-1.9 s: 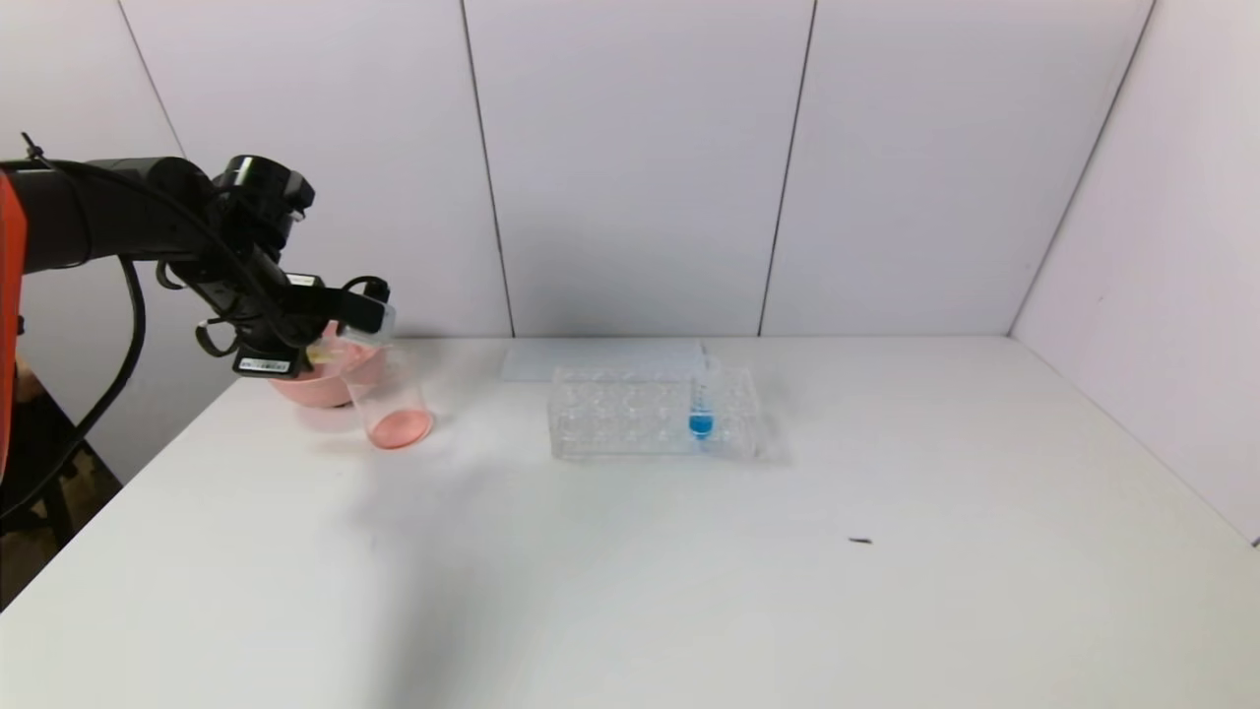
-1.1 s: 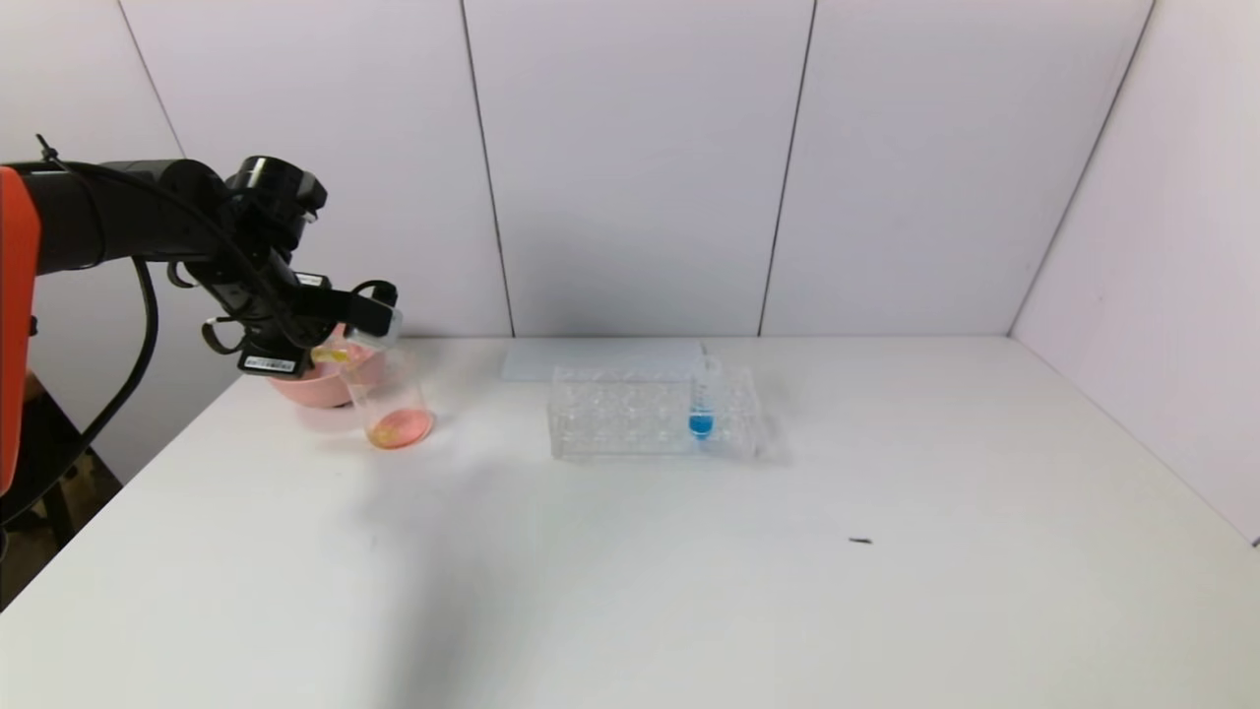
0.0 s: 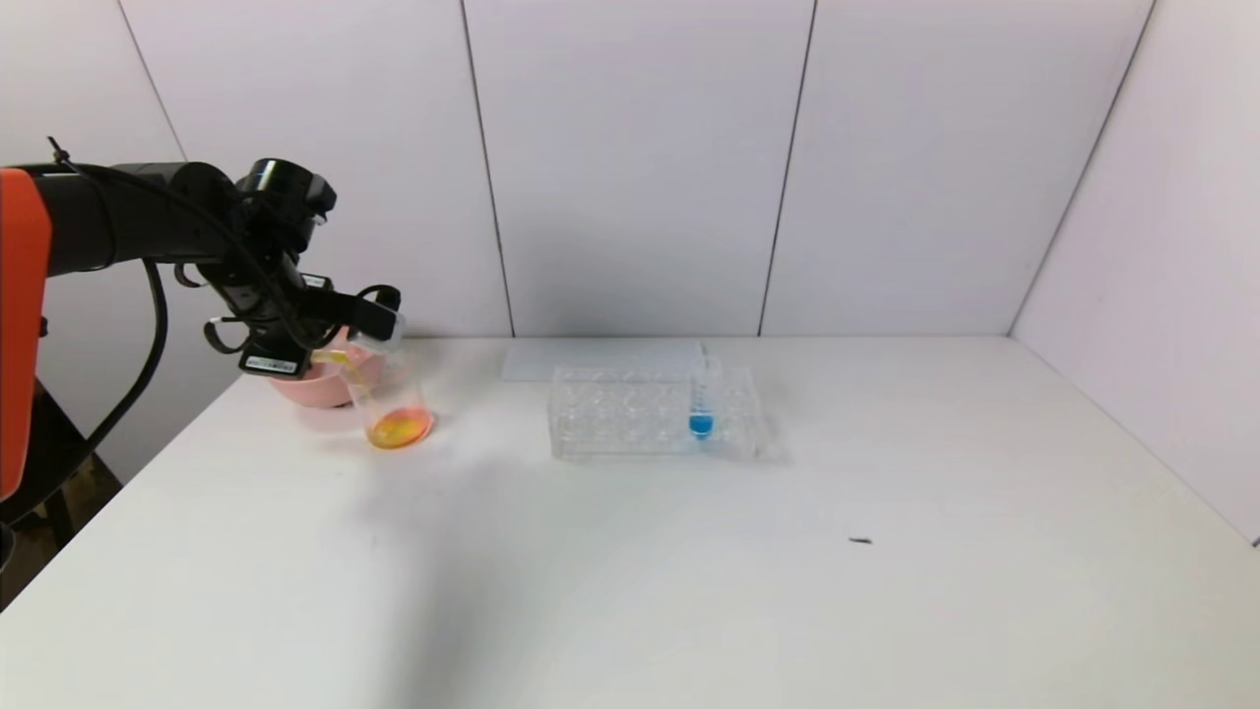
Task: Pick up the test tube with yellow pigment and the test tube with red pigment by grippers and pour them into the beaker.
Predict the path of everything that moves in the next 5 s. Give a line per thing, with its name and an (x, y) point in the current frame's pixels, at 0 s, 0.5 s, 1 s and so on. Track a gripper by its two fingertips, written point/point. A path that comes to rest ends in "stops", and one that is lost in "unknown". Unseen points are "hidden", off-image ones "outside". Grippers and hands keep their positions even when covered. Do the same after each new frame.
clear test tube with yellow pigment: (325, 354) (328, 351) (330, 349) (332, 347) (330, 344) (311, 330) (281, 299) (251, 271) (247, 266) (259, 275) (286, 292)
robot's left gripper: (313, 344)/(308, 361) (312, 338)/(306, 356) (313, 335)/(306, 352) (315, 333)/(308, 350) (314, 331)/(307, 349) (311, 317)/(308, 335) (289, 284)/(294, 302) (257, 257)/(270, 271) (244, 247)/(263, 253) (251, 258)/(271, 260) (282, 282)/(299, 282)

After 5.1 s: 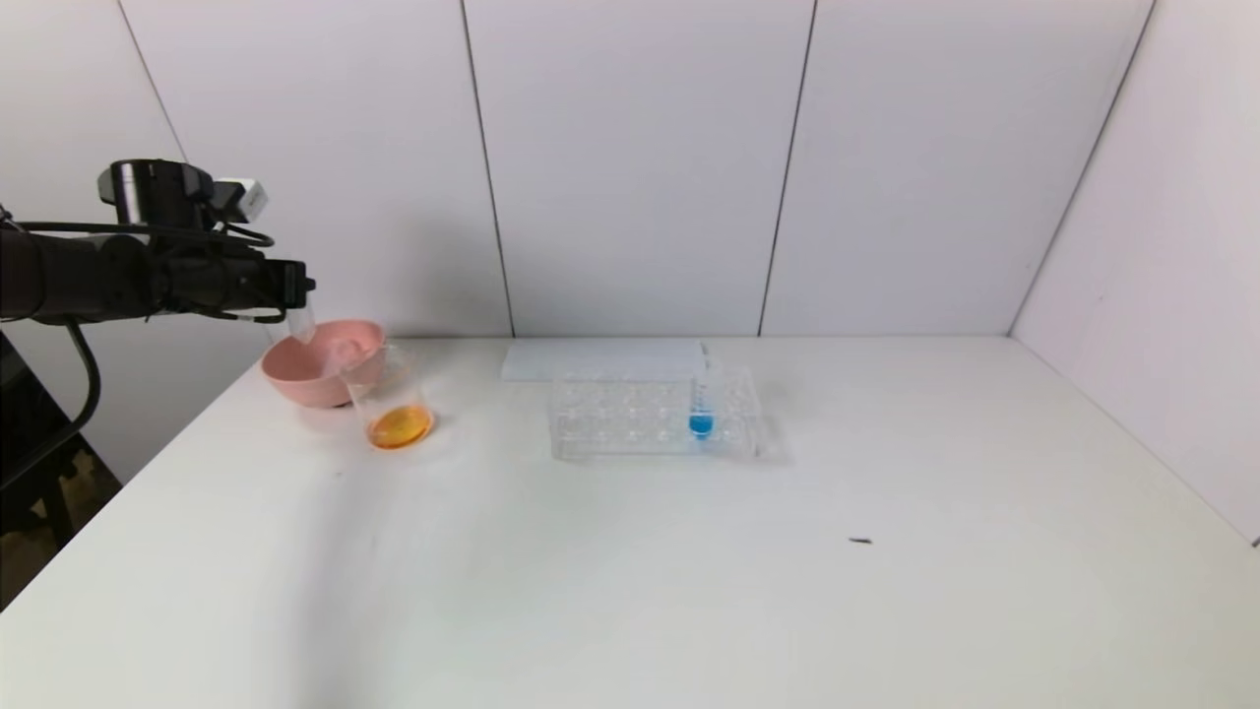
clear test tube with yellow pigment: (295, 297) (330, 322) (350, 331) (353, 334) (359, 345) stops
robot's left gripper: (289, 284)/(307, 285) (325, 306)/(341, 305) (346, 318)/(361, 317) (340, 317)/(366, 315) (319, 316)/(384, 312) (311, 308)/(380, 304) (304, 300)/(377, 297) (277, 281)/(359, 280) (214, 269)/(311, 270) (114, 260)/(233, 266) outside/(113, 294)

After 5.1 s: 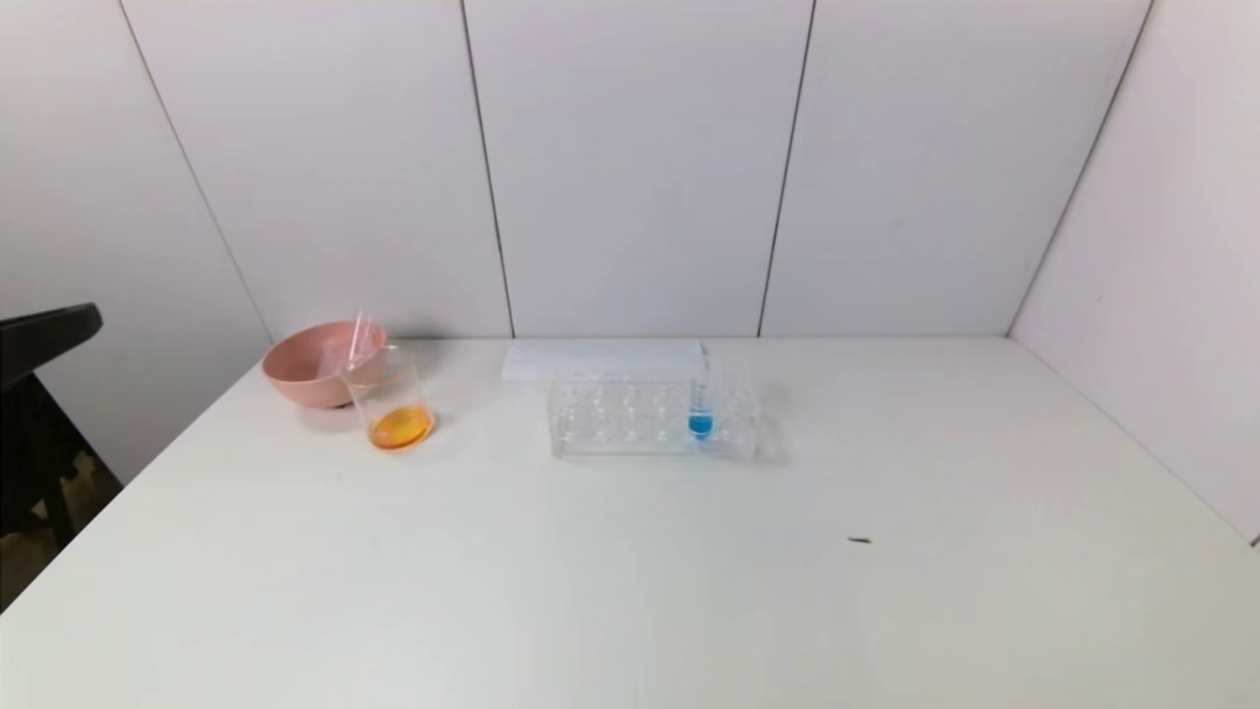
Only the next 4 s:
robot's left gripper: outside/(90, 304) outside outside outside outside outside outside outside outside

